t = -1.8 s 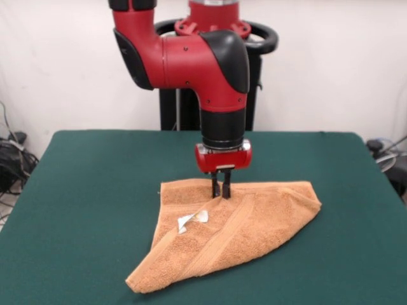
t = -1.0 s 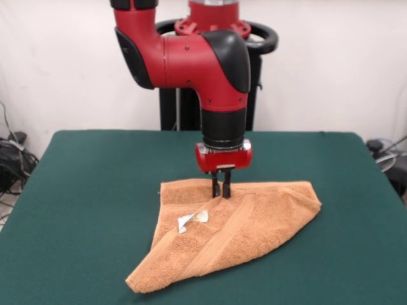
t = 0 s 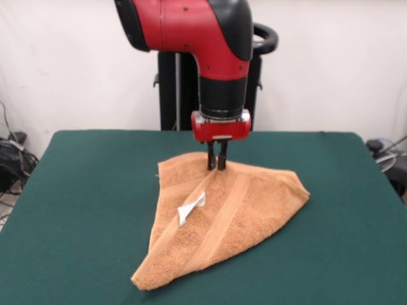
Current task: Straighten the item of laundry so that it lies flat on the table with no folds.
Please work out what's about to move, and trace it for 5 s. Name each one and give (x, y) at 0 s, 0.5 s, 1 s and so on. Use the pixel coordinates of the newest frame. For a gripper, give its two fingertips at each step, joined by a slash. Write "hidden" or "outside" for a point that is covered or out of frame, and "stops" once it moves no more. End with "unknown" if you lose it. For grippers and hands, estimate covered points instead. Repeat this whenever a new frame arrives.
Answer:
orange towel: (214, 215) (212, 220) (212, 220) (217, 216) (219, 213) (221, 211) stops
gripper: (220, 170)/(220, 170) (217, 163)/(217, 163) (219, 164)/(219, 164) (251, 164)/(251, 164) (279, 165)/(279, 165) (293, 177)/(293, 177) (293, 195)/(293, 195) (298, 205)/(298, 205) (331, 200)/(331, 200) (351, 198)/(351, 198) (335, 202)/(335, 202)

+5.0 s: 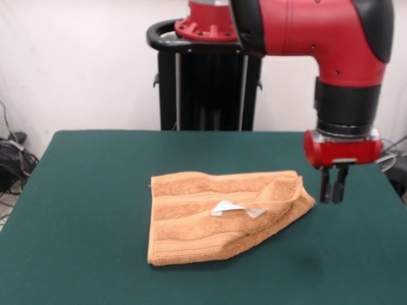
gripper: (335, 202)/(335, 202) (291, 193)/(291, 193) (269, 174)/(244, 174) (270, 173)/(246, 173) (271, 169)/(247, 169) (271, 161)/(249, 162) (287, 157)/(265, 159) (295, 156)/(274, 158) (295, 162)/(275, 164) (304, 179)/(283, 181) (294, 184)/(273, 186)

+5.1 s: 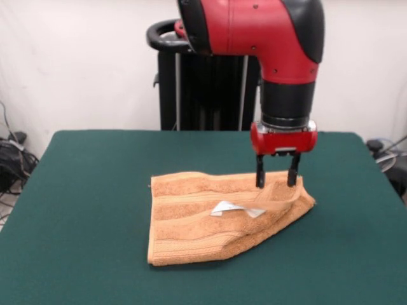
gripper: (290, 185)/(269, 187) (291, 186)/(270, 188) (315, 177)/(293, 180) (321, 175)/(299, 179) (316, 177)/(295, 179) (308, 180)/(289, 182) (298, 184)/(279, 186) (298, 185)/(278, 187) (298, 182)/(279, 184) (294, 170)/(275, 172) (297, 176)/(278, 178)

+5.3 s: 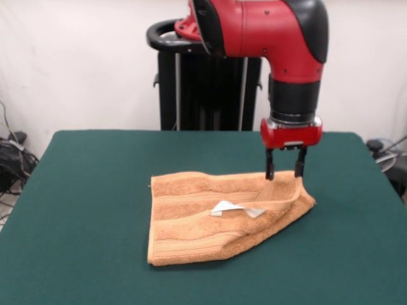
gripper: (297, 177)/(277, 179) (295, 182)/(276, 184) (295, 184)/(277, 186) (304, 185)/(286, 188) (309, 186)/(292, 189) (311, 186)/(293, 188) (315, 185)/(297, 188) (323, 185)/(303, 188) (322, 188)/(303, 191) (320, 188)/(301, 191) (319, 186)/(299, 188)

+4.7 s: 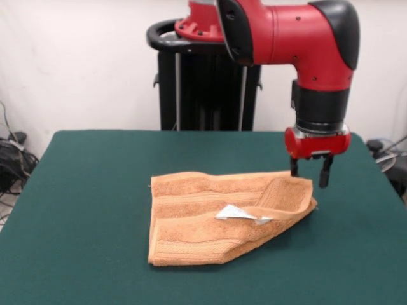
gripper: (321, 188)/(302, 190) (316, 186)/(296, 188) (315, 187)/(294, 188) (314, 187)/(293, 188) (316, 183)/(293, 184) (317, 174)/(293, 172) (304, 173)/(281, 170) (291, 175)/(269, 172) (291, 179)/(269, 178) (287, 179)/(265, 178) (298, 173)/(276, 173)

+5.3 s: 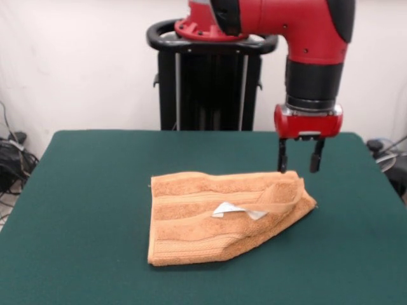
orange towel: (223, 214) (223, 214) (223, 214) (223, 214) (223, 214) (223, 215) (223, 215) (224, 215) (226, 216) (229, 216) (239, 222)
gripper: (310, 171)/(287, 172) (312, 174)/(290, 175) (304, 184)/(284, 185) (304, 196)/(285, 198) (305, 196)/(285, 198) (296, 196)/(296, 196) (297, 196)/(297, 196) (300, 185)/(300, 185) (302, 183)/(302, 183) (319, 188)/(319, 188) (357, 187)/(357, 187)

